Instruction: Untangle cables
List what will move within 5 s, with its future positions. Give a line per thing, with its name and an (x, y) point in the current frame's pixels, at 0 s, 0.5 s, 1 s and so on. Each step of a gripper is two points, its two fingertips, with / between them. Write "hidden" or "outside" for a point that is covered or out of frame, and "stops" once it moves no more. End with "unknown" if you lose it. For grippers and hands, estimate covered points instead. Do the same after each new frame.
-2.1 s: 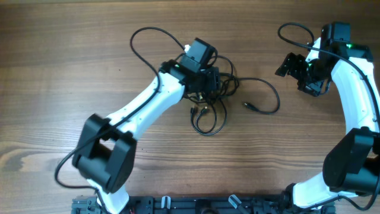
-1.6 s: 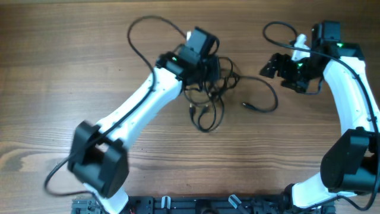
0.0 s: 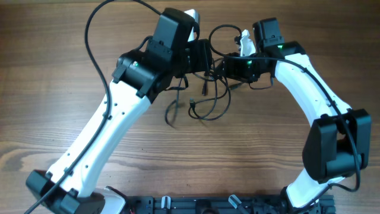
black cable with gold plug: (189, 89) (177, 80) (163, 71) (155, 72) (149, 85) (160, 99) (172, 106) (172, 106) (171, 107) stops
black cable with silver USB plug: (215, 88) (225, 97) (231, 102) (233, 104) (233, 105) (234, 105) (235, 105) (235, 105) (232, 105) stops
black cable with wide plugs: (205, 92) (214, 98) (218, 100) (220, 100) (219, 100) (220, 100) (221, 100) (221, 100) (218, 101) stops
robot's left gripper: (209, 52)/(209, 52) (141, 39)/(141, 39) (93, 31)/(93, 31) (86, 31)/(86, 31) (61, 56)/(61, 56) (29, 97)/(34, 91) (90, 71)/(109, 61) (183, 83)/(199, 88) (187, 80)/(203, 85) (187, 79)/(202, 87) (192, 81)/(206, 89)
robot's right gripper: (217, 72)/(228, 75) (222, 80)/(226, 81) (231, 83)/(237, 85) (233, 86)/(241, 89) (233, 86)/(242, 89) (233, 87)/(242, 90) (233, 87)/(244, 90) (233, 87)/(244, 90) (228, 85)/(238, 88) stops

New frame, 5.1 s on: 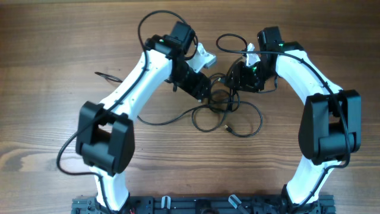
black cable with gold plug: (169, 108) (169, 108) (169, 109) (169, 111) (159, 102) (155, 87) (163, 82) (184, 71) (256, 42) (312, 56) (354, 77)
black cable with silver USB plug: (231, 105) (231, 105) (231, 100) (222, 94) (214, 97) stops
black cable with wide plugs: (216, 102) (216, 102) (217, 102) (206, 97) (190, 100) stops
robot's left gripper: (196, 86)/(209, 95) (214, 106)/(217, 108) (215, 97)/(215, 97) (210, 81)/(210, 81) (207, 73)/(207, 73) (135, 38)/(135, 38) (144, 9)/(144, 9) (146, 12)/outside (133, 29)/(150, 3) (127, 43)/(148, 20) (127, 47)/(148, 24)
robot's right gripper: (226, 84)/(235, 88) (226, 83)/(236, 87) (220, 80)/(229, 85) (220, 58)/(230, 60) (222, 62)/(234, 60) (222, 62)/(235, 62) (178, 72)/(183, 65) (175, 65)/(175, 65) (222, 24)/(222, 24) outside/(375, 0) outside

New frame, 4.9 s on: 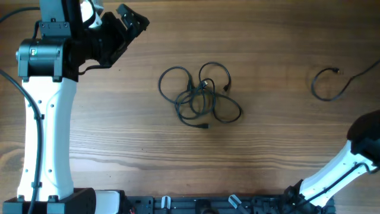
black cable with silver USB plug: (214, 96) (214, 96) (214, 96) (214, 96) (214, 96) (214, 96) (214, 96) (214, 96) (214, 95) (215, 71) (203, 69)
black cable with wide plugs: (188, 100) (188, 100) (188, 100) (188, 100) (188, 100) (188, 100) (188, 100) (188, 100) (189, 99) (201, 75) (191, 60)
robot's left gripper: (127, 46)/(148, 22) (127, 48)/(148, 24) (127, 48)/(148, 25) (124, 54)/(149, 36) (112, 68)/(136, 53) (177, 74)/(196, 75) (199, 85)/(209, 86) (199, 88)/(207, 90) (204, 89)/(204, 89) (206, 56)/(206, 56) (180, 34)/(180, 34)
robot's right gripper: outside outside outside (308, 7)/(336, 18) (238, 32)/(266, 34) (240, 35)/(268, 38) (241, 37)/(269, 39) (241, 37)/(269, 39) (241, 37)/(269, 39) (241, 36)/(269, 39) (232, 35)/(258, 38)

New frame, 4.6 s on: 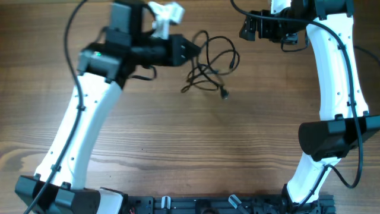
black cable with silver USB plug: (216, 65) (200, 70) (197, 59) (188, 69) (181, 65) (181, 64) (199, 48) (207, 46) (202, 56) (199, 64) (200, 64)
black cable with wide plugs: (204, 68) (188, 58) (180, 46) (176, 50) (172, 48) (171, 48) (144, 46) (135, 56) (149, 63) (159, 67) (161, 66)
robot's left gripper: (198, 49)/(198, 49) (179, 31)/(179, 31) (163, 10)/(163, 10) (162, 12)/(162, 12) (162, 11)/(162, 11) (162, 11)/(162, 11) (117, 8)/(117, 8) (94, 33)/(94, 33) (139, 38)/(139, 38) (148, 37)/(148, 37) (151, 39)/(151, 39)
robot's right gripper: (240, 35)/(268, 38) (228, 37)/(254, 39) (218, 44)/(243, 48) (194, 40)/(213, 41) (186, 41)/(207, 45) (183, 52)/(192, 54) (245, 51)/(245, 52) (266, 59)/(266, 59) (230, 66)/(249, 68) (181, 60)/(199, 61) (173, 57)/(190, 57)

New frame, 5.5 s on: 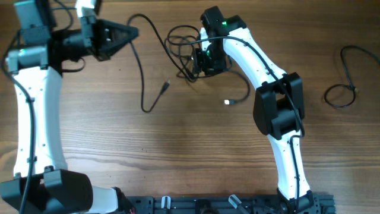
black cable with silver USB plug: (212, 71) (215, 82) (207, 83) (201, 87) (201, 88) (201, 89) (203, 81) (210, 58) (301, 56) (352, 88) (354, 92)
black cable with wide plugs: (163, 62) (137, 76) (131, 80) (142, 95) (164, 92) (174, 81) (178, 81) (184, 83) (185, 83) (185, 84) (189, 85)
robot's left gripper: (137, 32)/(137, 32) (75, 41)/(75, 41) (39, 67)/(40, 67) (65, 80)/(65, 80) (137, 54)/(137, 54) (145, 40)/(145, 40) (144, 43)/(145, 41) (150, 51)/(150, 51) (149, 53)/(150, 52) (149, 54)/(150, 54) (153, 57)/(154, 57)
robot's right gripper: (194, 73)/(206, 73) (215, 84)/(227, 84) (218, 82)/(230, 82) (210, 80)/(228, 80) (189, 71)/(208, 63) (178, 92)/(187, 85) (182, 93)/(182, 93) (209, 24)/(210, 24) (332, 0)/(332, 0) outside outside

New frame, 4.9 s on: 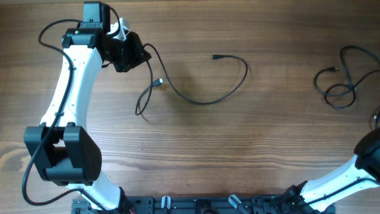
black cable with wide plugs: (186, 84) (201, 87) (201, 90) (201, 90) (201, 90) (206, 78) (238, 22) (321, 37) (358, 42) (344, 38) (344, 38)
robot's left gripper: (150, 57)/(150, 57) (183, 67)/(184, 67) (174, 83)/(200, 72) (131, 65)/(156, 46) (86, 77)/(106, 52) (91, 79)/(108, 58) (93, 78)/(108, 60) (104, 71)/(120, 54) (114, 68)/(132, 52) (114, 68)/(136, 49) (118, 69)/(141, 49)
robot's right gripper: outside (325, 21)/(340, 43) (283, 24)/(302, 40) (238, 35)/(262, 45) (177, 69)/(199, 68) (175, 81)/(175, 81) outside outside outside outside (254, 36)/(282, 44)

